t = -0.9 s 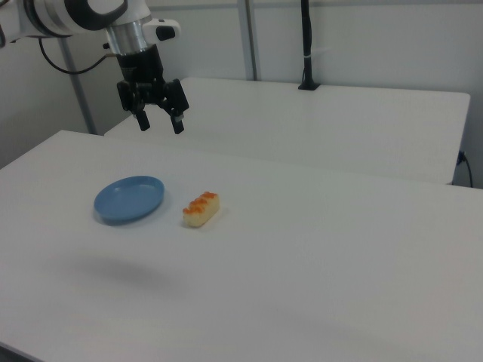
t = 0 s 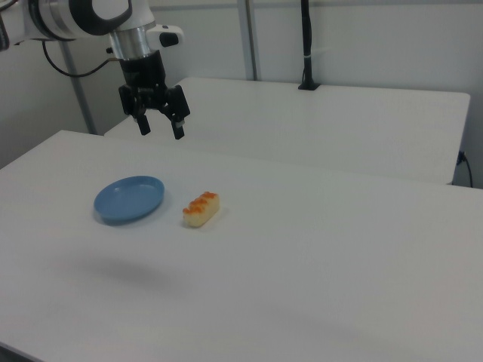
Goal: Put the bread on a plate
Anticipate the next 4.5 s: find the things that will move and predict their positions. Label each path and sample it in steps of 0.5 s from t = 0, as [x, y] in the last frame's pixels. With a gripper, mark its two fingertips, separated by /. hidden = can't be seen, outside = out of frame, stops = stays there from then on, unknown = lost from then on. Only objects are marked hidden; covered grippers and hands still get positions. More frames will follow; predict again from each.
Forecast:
toasted bread loaf: [202, 209] [202, 209] [202, 209] [201, 209] [200, 208] [191, 206] [160, 199] [131, 192] [133, 194] [135, 196]
gripper: [181, 137]/[150, 134] [197, 133]/[167, 127] [206, 167]/[179, 161] [206, 198]/[181, 191] [212, 213]/[189, 206] [208, 209]/[194, 205] [160, 184]/[146, 181] [141, 196]/[128, 193] [147, 193]/[125, 188] [173, 154]/[147, 152]

